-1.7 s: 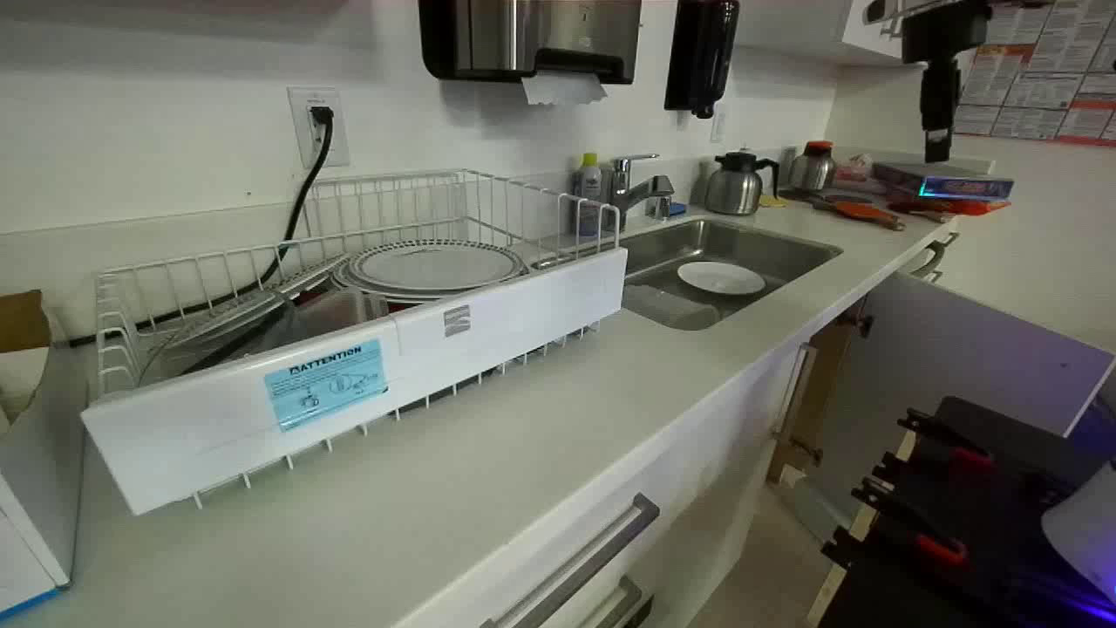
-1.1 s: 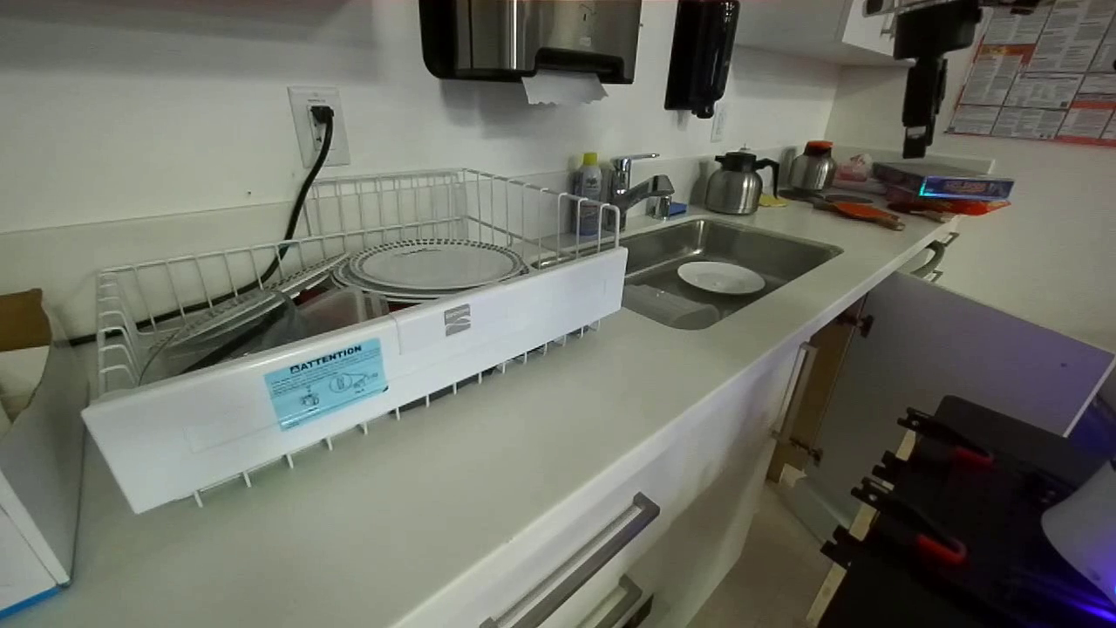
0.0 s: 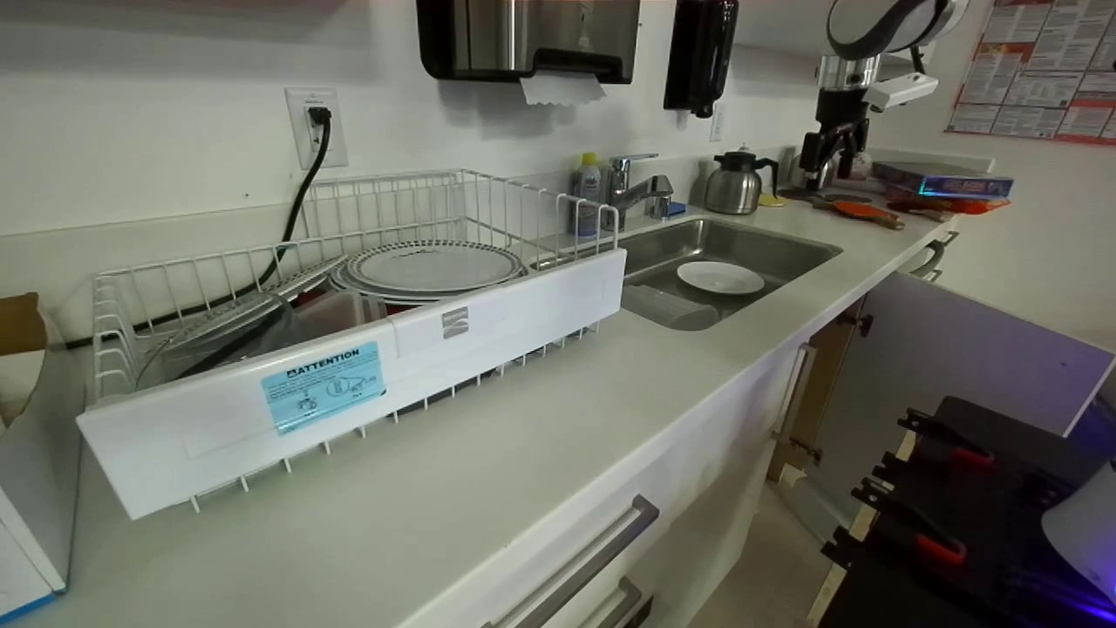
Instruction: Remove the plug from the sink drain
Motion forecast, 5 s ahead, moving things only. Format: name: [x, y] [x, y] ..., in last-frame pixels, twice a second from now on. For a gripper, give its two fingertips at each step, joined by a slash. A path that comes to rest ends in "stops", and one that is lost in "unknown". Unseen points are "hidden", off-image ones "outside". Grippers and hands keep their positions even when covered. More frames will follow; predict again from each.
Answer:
gripper: [840, 177]/[812, 189] [828, 188]/[799, 197] [788, 223]/[754, 229] [750, 250]/[715, 254] [745, 250]/[711, 253] [714, 263]/[687, 263] [708, 267]/[689, 271] [706, 268]/[686, 273] [688, 278]/[674, 285] [680, 290]/[670, 296] [675, 294]/[666, 299]

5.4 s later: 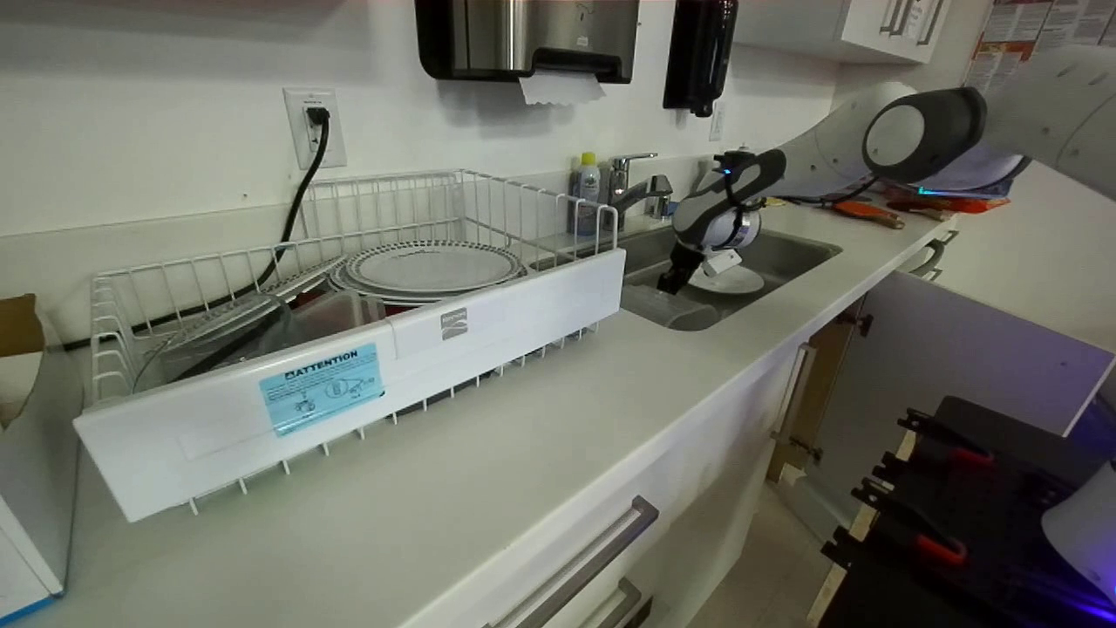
sink drain plug: [671, 298] [671, 298] [671, 298] [668, 297] [666, 290] [673, 286] [691, 292] [712, 299] [719, 306] stops
gripper: [668, 299]/[659, 304] [667, 301]/[658, 306] [665, 307]/[661, 309] [664, 306]/[661, 308] [665, 292]/[661, 294] [675, 282]/[672, 283] [693, 292]/[690, 293] [716, 304]/[713, 304] [718, 307]/[715, 307] [723, 304]/[717, 302] [727, 293]/[710, 288]

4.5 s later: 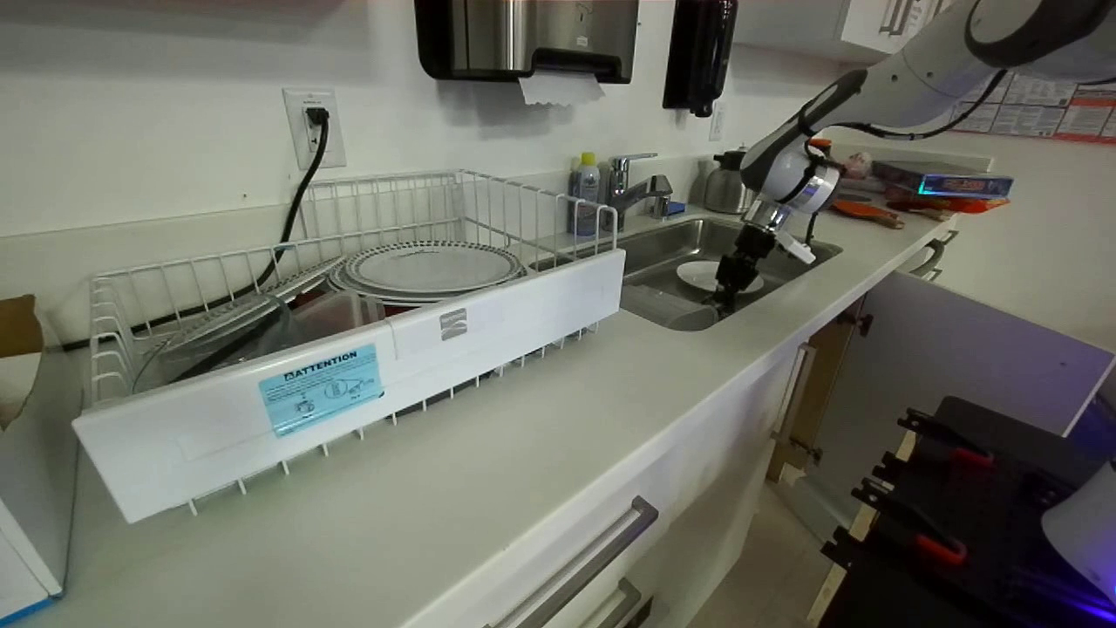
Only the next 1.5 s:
gripper: [723, 303]/[716, 301] [727, 292]/[710, 287] [736, 270]/[719, 266] [753, 248]/[735, 246]

